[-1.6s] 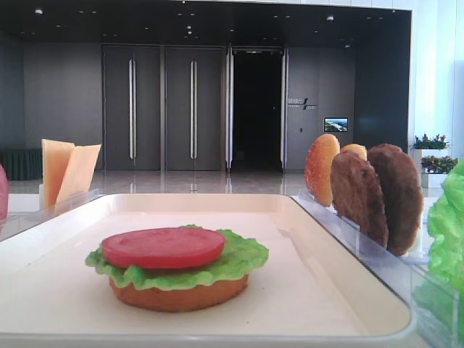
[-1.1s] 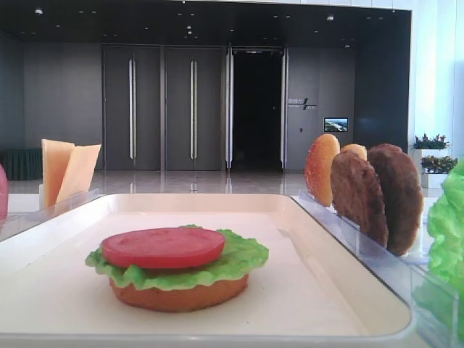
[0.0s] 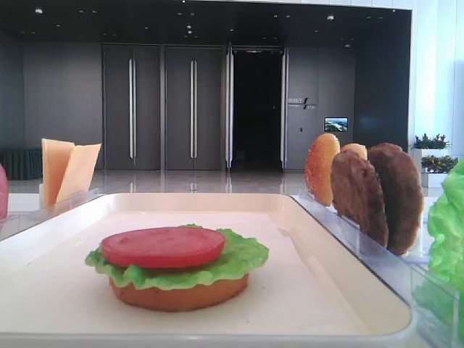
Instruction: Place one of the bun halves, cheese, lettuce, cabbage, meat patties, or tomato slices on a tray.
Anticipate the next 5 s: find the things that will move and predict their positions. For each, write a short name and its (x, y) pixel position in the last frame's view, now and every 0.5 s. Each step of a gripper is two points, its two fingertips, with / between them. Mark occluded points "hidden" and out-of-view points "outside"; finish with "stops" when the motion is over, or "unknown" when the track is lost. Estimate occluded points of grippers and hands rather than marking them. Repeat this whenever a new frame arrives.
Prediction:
robot's right gripper: outside outside outside outside outside/(393, 1) (285, 64)/(336, 70) (337, 103)/(389, 104) (338, 148)/(392, 148) (335, 150)/(389, 151) (330, 149)/(383, 152) (324, 149)/(376, 151)

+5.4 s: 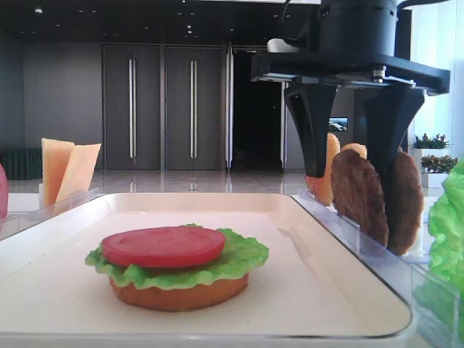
brown meat patty: (360, 204) (360, 204) (364, 204) (355, 150) (346, 96) (337, 42) (355, 21) (375, 2) (283, 11) (187, 21) (90, 30)
robot's right gripper: (323, 177)/(374, 178) (334, 186)/(374, 185) (348, 184)/(364, 183) (351, 133)/(367, 133) (338, 36)/(353, 38) (326, 24)/(342, 27) outside outside outside outside outside/(116, 21)

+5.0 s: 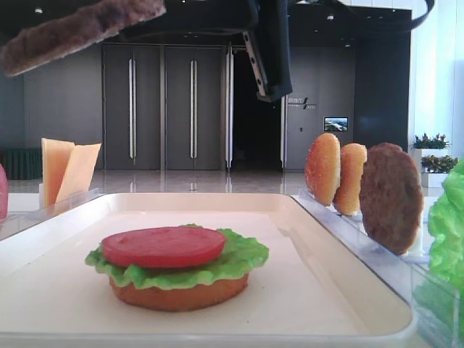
brown meat patty: (83, 31) (99, 116) (140, 178) (152, 216) (152, 218) (153, 218) (156, 222) (155, 227) (158, 234) stops
robot's right gripper: (103, 1)/(115, 28) (122, 101)/(132, 122) (154, 157)/(163, 175) (166, 180)/(175, 197) (167, 183)/(176, 200) (168, 184)/(177, 201) (160, 171)/(187, 219) (180, 116)/(209, 155) (270, 33)/(297, 62) outside outside

